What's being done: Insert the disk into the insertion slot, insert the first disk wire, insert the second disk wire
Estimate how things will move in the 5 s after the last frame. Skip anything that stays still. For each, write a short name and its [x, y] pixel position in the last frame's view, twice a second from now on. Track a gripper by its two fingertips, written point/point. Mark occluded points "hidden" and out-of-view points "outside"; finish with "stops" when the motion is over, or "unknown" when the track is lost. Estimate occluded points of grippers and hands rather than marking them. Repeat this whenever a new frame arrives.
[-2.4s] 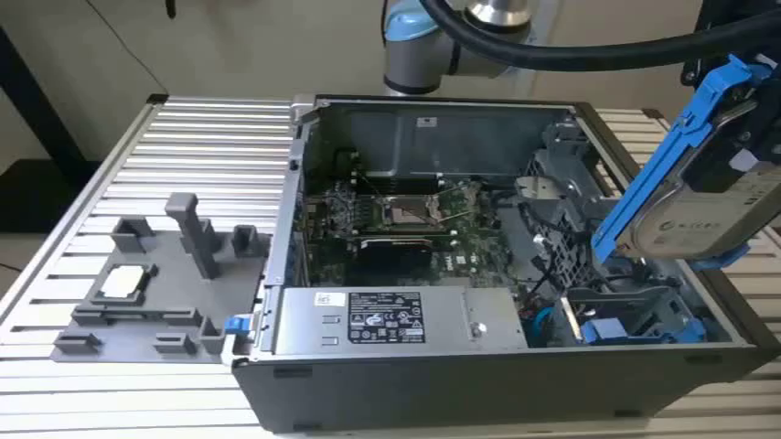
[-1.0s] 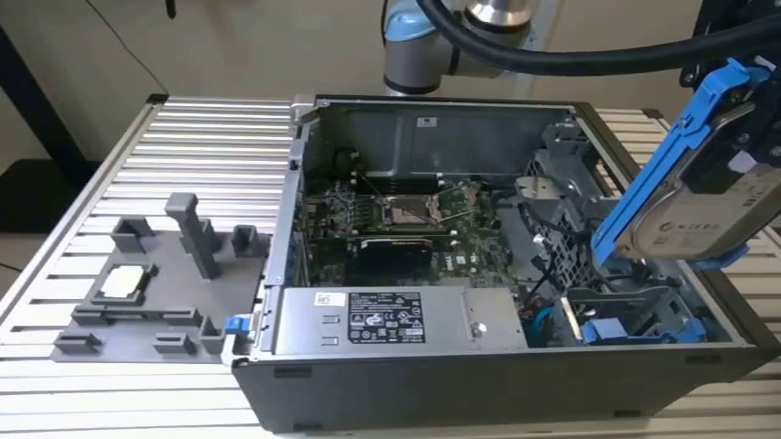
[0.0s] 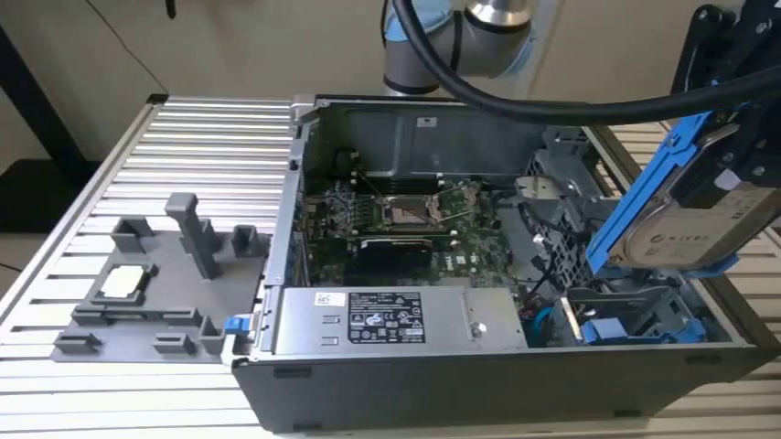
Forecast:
hard disk in blue caddy: [703, 191] [698, 199] [693, 207] [687, 215] [683, 221] [679, 226] [675, 232] [672, 238] [669, 243] [666, 248] [662, 253]
gripper: [673, 179]/[693, 202] [668, 187]/[687, 210] [664, 194]/[682, 217] [659, 201]/[677, 224] [655, 206]/[672, 229] [652, 211]/[669, 234] [649, 215]/[665, 238] [646, 220]/[662, 243] [644, 226]/[660, 249] [642, 232]/[657, 255] [639, 237]/[654, 260]

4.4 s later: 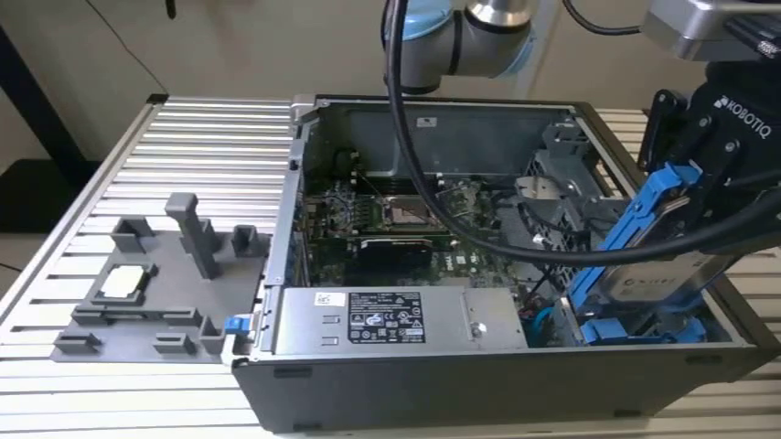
hard disk in blue caddy: [666, 248] [663, 252] [662, 255] [663, 257] [660, 260] [657, 263] [653, 267] [649, 271] [644, 276] stops
gripper: [642, 231]/[658, 254] [639, 237]/[654, 259] [641, 239]/[656, 261] [643, 241]/[658, 264] [640, 245]/[655, 267] [636, 249]/[651, 271] [631, 249]/[645, 271] [627, 253]/[640, 275] [623, 259]/[636, 281] stops

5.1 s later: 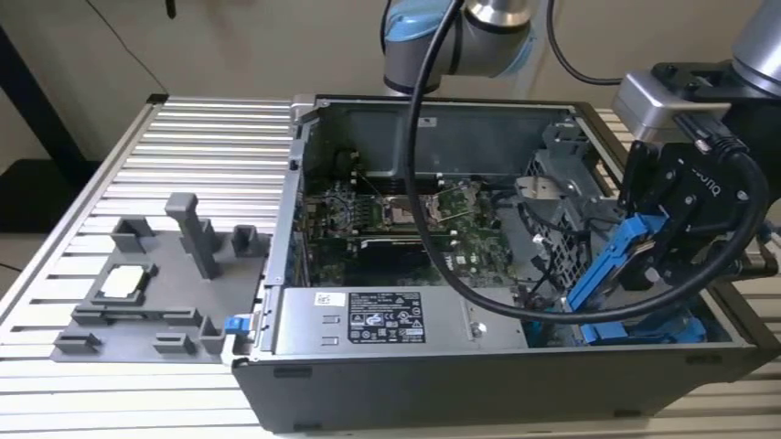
hard disk in blue caddy: [642, 280] [635, 291] [629, 302] [623, 312] [617, 321] stops
gripper: [622, 260]/[635, 282] [620, 256]/[637, 285] [625, 250]/[643, 279] [630, 245]/[648, 274] [643, 242]/[662, 271] [657, 235]/[676, 263] [656, 231]/[676, 259] [655, 228]/[676, 255] [651, 224]/[672, 250] stops

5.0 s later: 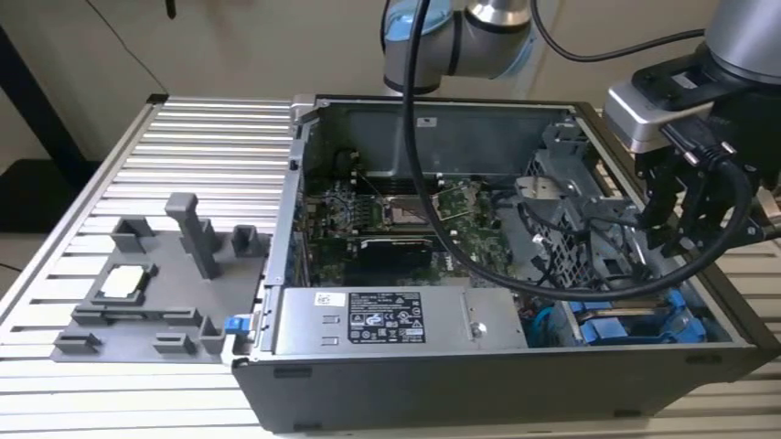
gripper: [651, 222]/[672, 249] [651, 222]/[672, 248] [656, 229]/[663, 238] [656, 229]/[663, 237] [656, 230]/[662, 238] [656, 233]/[662, 242] [658, 237]/[665, 246] [660, 242]/[666, 250] [661, 246]/[667, 254] [662, 250]/[668, 259] [664, 254]/[670, 263]

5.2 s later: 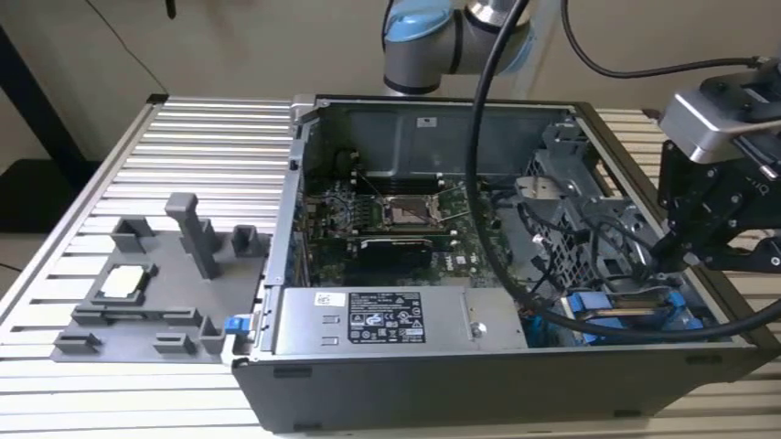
gripper: [663, 256]/[670, 265] [663, 260]/[669, 269] [664, 263]/[670, 272] [665, 265]/[671, 274] [664, 266]/[670, 275] [662, 268]/[668, 277] [660, 269]/[666, 278] [660, 270]/[666, 279] [660, 271]/[665, 280] stops

